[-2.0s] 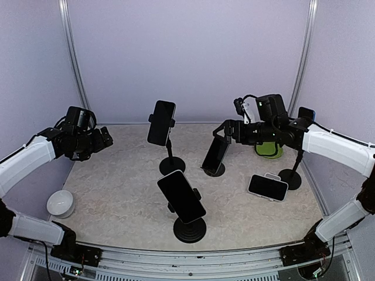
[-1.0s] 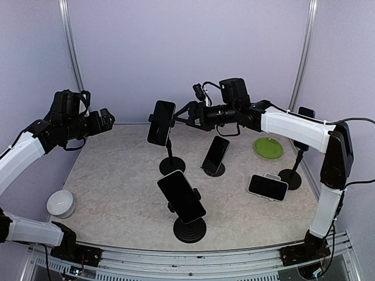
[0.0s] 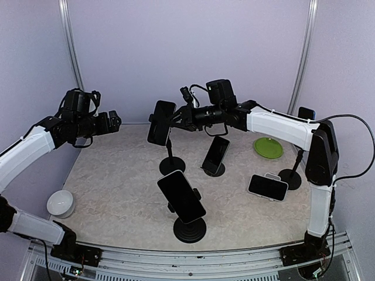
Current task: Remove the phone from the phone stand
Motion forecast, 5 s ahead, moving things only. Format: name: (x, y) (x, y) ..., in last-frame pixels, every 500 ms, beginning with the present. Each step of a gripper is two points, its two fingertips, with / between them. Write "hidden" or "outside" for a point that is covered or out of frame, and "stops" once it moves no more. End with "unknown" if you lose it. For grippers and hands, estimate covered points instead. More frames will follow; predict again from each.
black phone: (161, 123) (161, 123) (165, 125) (168, 126) (166, 126) (165, 126) (165, 126) (163, 126) (159, 125) (165, 114) (161, 104)
robot's left gripper: (99, 126)/(121, 121) (126, 127)/(146, 126) (151, 131)/(172, 133) (158, 137)/(177, 141) (159, 138)/(175, 142) (158, 139)/(174, 142) (158, 139)/(174, 142) (156, 138)/(172, 141) (153, 137)/(167, 138) (164, 137)/(176, 136) (163, 115)/(174, 112)
robot's right gripper: (166, 123)/(170, 125) (167, 123)/(170, 125) (170, 124)/(173, 126) (172, 126)/(175, 128) (175, 128)/(178, 130) (172, 124)/(178, 129) (171, 128)/(176, 131) (171, 127)/(174, 129) (172, 126)/(175, 128) (175, 127)/(177, 129) (176, 126)/(179, 127)

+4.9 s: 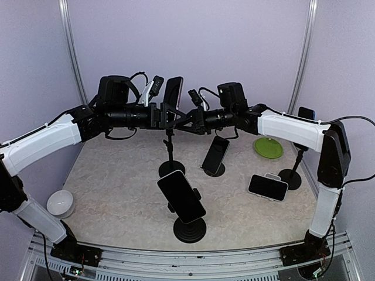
black phone: (172, 101) (110, 118) (94, 162) (97, 180) (101, 189) stops
robot's left gripper: (172, 118)/(183, 116) (107, 120)/(121, 114) (91, 174)/(107, 168) (92, 196)/(107, 189) (94, 201)/(110, 197) (90, 201)/(112, 197) (84, 199)/(106, 195) (123, 143)/(144, 138) (148, 114)/(160, 112) (156, 121)/(163, 121) (156, 120)/(159, 120)

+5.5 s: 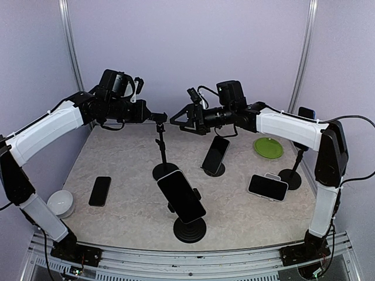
tall black phone stand with flat base: (162, 152) (128, 137) (104, 146) stops
robot's left gripper: (147, 114)/(149, 114) (108, 102)/(110, 101) (87, 113)/(89, 112) (85, 113)/(87, 113) (80, 115)/(87, 113) (68, 115)/(89, 108) (60, 109)/(81, 99) (68, 115)/(88, 107) (82, 114)/(103, 111) (88, 112)/(110, 109) (95, 107)/(117, 105)
robot's right gripper: (171, 121)/(181, 128) (175, 118)/(184, 125) (175, 120)/(185, 126) (176, 120)/(185, 126) (176, 120)/(185, 126) (178, 124)/(186, 130) (191, 131)/(197, 133) (198, 172)/(204, 168) (189, 201)/(195, 192) (187, 198)/(192, 192) (188, 201)/(193, 195)

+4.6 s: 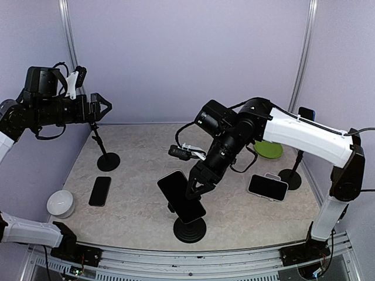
black phone with silver edge: (182, 197) (181, 197) (181, 198) (180, 198) (177, 194) (173, 166) (174, 150) stops
black phone stand with ridged base: (188, 219) (188, 219) (187, 220) (185, 221) (183, 219) (183, 193) (182, 178) (180, 180) (180, 181) stops
robot's left gripper: (89, 110)/(111, 107) (95, 106)/(117, 104) (95, 102)/(118, 99) (90, 99)/(112, 94) (93, 104)/(116, 99) (93, 101)/(116, 97) (126, 119)/(150, 121) (150, 162)/(175, 167) (160, 163)/(184, 169) (158, 159)/(181, 169) (165, 161)/(181, 169)
robot's right gripper: (187, 198)/(192, 192) (189, 201)/(193, 196) (190, 202)/(193, 198) (189, 205)/(191, 202) (184, 204)/(186, 201) (177, 172)/(180, 171) (178, 155)/(182, 155) (177, 157)/(181, 157) stops

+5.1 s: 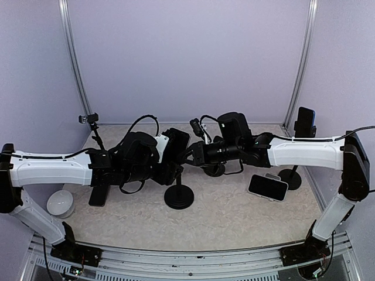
black phone with silver edge: (175, 153) (175, 153) (175, 153) (173, 151) (173, 151) (181, 152) (174, 144) (137, 153) (126, 181) (128, 193) (132, 195)
robot's left gripper: (165, 161)/(181, 169) (165, 161)/(180, 169) (165, 161)/(181, 169) (164, 159)/(179, 166) (163, 159)/(177, 166) (178, 169)/(191, 176) (172, 157)/(187, 162) (123, 164)/(140, 164) (116, 198)/(132, 198) (123, 204)/(138, 205) (123, 205)/(139, 206)
robot's right gripper: (178, 159)/(181, 159) (182, 160)/(187, 161) (180, 160)/(184, 162) (181, 159)/(184, 159) (183, 159)/(185, 159) (186, 158)/(188, 159) stops

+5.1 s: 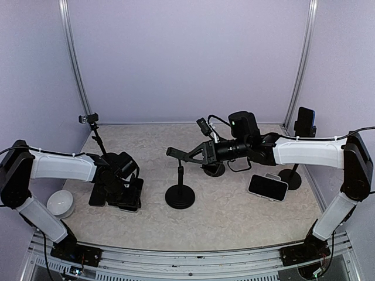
black phone stand with ridged base: (180, 183) (175, 175) (169, 166) (161, 158) (148, 154) (141, 152) stops
robot's left gripper: (123, 205)/(139, 206) (121, 205)/(141, 206) (123, 187)/(145, 187) (111, 158)/(131, 155) (103, 153)/(124, 150) (95, 142)/(117, 139) (97, 143)/(119, 142) (101, 143)/(124, 143) (116, 138)/(140, 139) (153, 142)/(177, 151) (154, 139)/(177, 148)
robot's right gripper: (186, 158)/(189, 158) (185, 156)/(188, 157) (179, 144)/(181, 145) (162, 133)/(164, 134) (145, 132)/(148, 132) (138, 134)/(141, 134) (136, 135)/(141, 134) (135, 135)/(146, 136) (152, 119)/(164, 120) (197, 119)/(209, 122) (224, 124)/(237, 128)

